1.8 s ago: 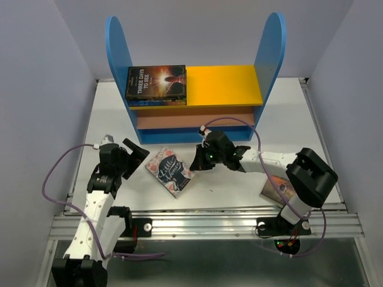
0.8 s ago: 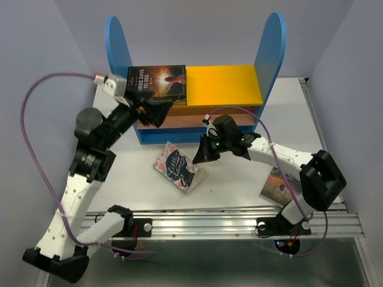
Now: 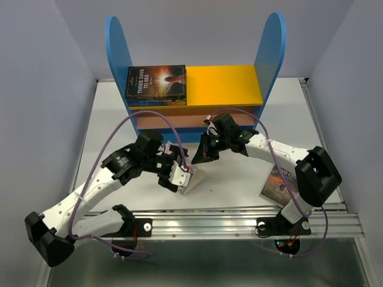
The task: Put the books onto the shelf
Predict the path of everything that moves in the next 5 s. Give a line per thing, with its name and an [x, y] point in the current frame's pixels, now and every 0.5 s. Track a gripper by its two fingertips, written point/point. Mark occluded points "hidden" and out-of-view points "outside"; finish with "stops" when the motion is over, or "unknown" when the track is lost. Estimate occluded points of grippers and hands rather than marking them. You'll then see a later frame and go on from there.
floral Little Women book: [180, 169] [178, 171] [178, 173] [178, 173] [178, 173] [178, 173] [181, 169] [184, 166] [185, 162] [189, 156] [192, 147]
robot's left gripper: [189, 157]/[182, 180] [174, 170]/[171, 192] [179, 167]/[177, 188] [199, 114]/[206, 137] [223, 108]/[239, 116] [173, 178]/[184, 170] [166, 187]/[170, 183] [170, 175]/[170, 175] [172, 174]/[172, 174] [172, 179]/[183, 166] [176, 171]/[181, 164]
robot's right gripper: [192, 162]/[192, 162] [190, 167]/[190, 167] [195, 166]/[195, 166] [198, 172]/[213, 171] [193, 169]/[206, 167] [190, 174]/[202, 171] [190, 180]/[200, 177] [192, 179]/[200, 178] [188, 171]/[190, 171] [195, 168]/[196, 168] [199, 162]/[199, 162]

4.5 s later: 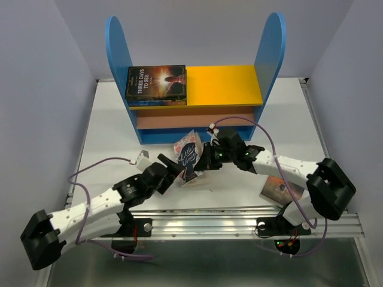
floral Little Women book: [189, 157] [192, 146] [190, 152] [194, 144] [197, 127] [181, 77] [159, 74] [157, 78] [156, 84] stops
robot's left gripper: [172, 180]/[183, 167] [175, 172]/[180, 164] [181, 163]/[183, 162] [180, 159]/[182, 158] [185, 135]/[188, 135] [171, 86]/[176, 83] [160, 86]/[162, 80] [157, 92]/[160, 77] [158, 100]/[163, 80] [161, 108]/[173, 92] [134, 122]/[145, 107]
robot's right gripper: [194, 168]/[195, 168] [199, 161]/[200, 161] [200, 167]/[200, 166] [200, 159]/[213, 156] [231, 150]/[252, 152] [232, 153]/[253, 154] [225, 156]/[246, 157] [224, 156]/[244, 156] [220, 155]/[239, 155] [201, 134]/[213, 130] [185, 108]/[189, 106]

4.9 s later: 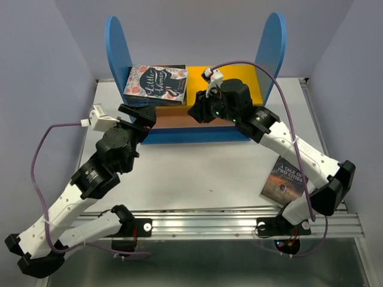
robot's left gripper: [140, 120]/[152, 105] [129, 128]/[139, 112] [132, 129]/[143, 113] [137, 124]/[148, 110] [167, 102]/[167, 102] [168, 96]/[168, 96] [169, 94]/[169, 94] [169, 93]/[169, 93] [168, 92]/[168, 92] [165, 98]/[178, 89] [186, 145]/[202, 141]
robot's right gripper: [187, 112]/[192, 109] [181, 101]/[184, 99] [181, 97]/[185, 96] [185, 95]/[190, 93] [193, 89]/[198, 87] [191, 86]/[195, 85] [188, 88]/[191, 86] [185, 91]/[188, 89] [186, 90]/[190, 88] [217, 114]/[240, 110] [261, 162]/[281, 171]

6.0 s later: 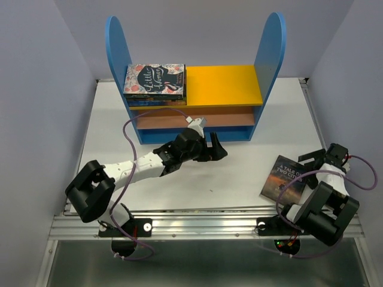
dark A Tale of Two Cities book: [286, 181] [275, 182] [264, 184] [256, 182] [248, 179] [242, 174] [239, 169] [236, 165] [233, 160] [221, 152] [212, 89]
robot's left gripper: [211, 154]/[227, 153] [222, 173]/[237, 177] [238, 182]/[245, 184] [237, 179]/[241, 180] [233, 170]/[237, 170] [220, 160]/[235, 163] [209, 161]/[220, 167] [212, 166]/[222, 173] [218, 169]/[220, 170] [206, 161]/[209, 163] [190, 95]/[194, 96]
robot's right gripper: [298, 161]/[306, 180] [266, 160]/[276, 175] [259, 163]/[269, 176] [260, 165]/[268, 172] [257, 167]/[259, 169] [251, 163]/[253, 164] [246, 155]/[248, 156] [244, 152]/[245, 153] [245, 148]/[245, 149] [252, 137]/[266, 141] [256, 139]/[271, 145]

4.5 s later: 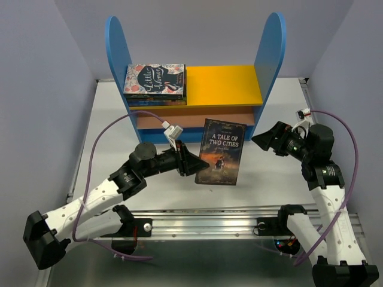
dark A Tale of Two Cities book: [221, 152] [212, 89] [192, 83] [171, 77] [162, 77] [161, 81] [161, 83] [162, 83] [162, 83] [162, 83] [162, 79]
robot's left gripper: [206, 161]/[209, 163] [190, 95]/[194, 95] [160, 80]/[163, 77] [154, 85]/[156, 80] [157, 90]/[159, 80] [151, 96]/[155, 75] [157, 104]/[166, 85] [157, 108]/[172, 94] [142, 121]/[145, 118] [162, 118]/[162, 118] [173, 107]/[173, 107]
robot's right gripper: [252, 137]/[266, 141] [256, 139]/[271, 145] [256, 139]/[271, 145] [255, 140]/[270, 145] [254, 140]/[269, 145] [253, 139]/[268, 144] [249, 148]/[262, 150] [237, 150]/[251, 150] [213, 122]/[217, 121] [201, 92]/[202, 91] [195, 79]/[197, 78]

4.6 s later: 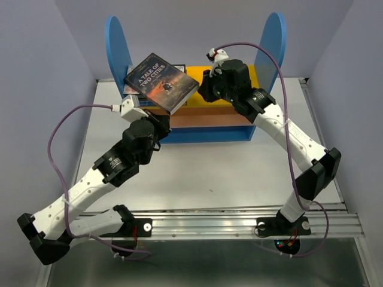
dark A Tale of Two Cities book: [162, 83] [162, 78] [159, 76] [160, 76] [160, 76] [158, 75] [156, 74] stops
robot's left gripper: [167, 115]/[167, 115] [176, 104]/[176, 104] [190, 103]/[190, 103] [196, 105]/[196, 105] [178, 106]/[178, 106] [184, 101]/[184, 101] [189, 96]/[189, 96] [164, 107]/[164, 107] [137, 109]/[137, 109] [135, 101]/[135, 101] [137, 98]/[137, 98]
robot's right gripper: [199, 89]/[201, 88] [195, 76]/[197, 76] [193, 67]/[198, 65] [200, 72]/[215, 68] [197, 75]/[208, 71] [192, 70]/[203, 66] [189, 68]/[198, 64] [192, 66]/[202, 61] [190, 58]/[200, 53] [184, 60]/[193, 54] [180, 60]/[190, 53]

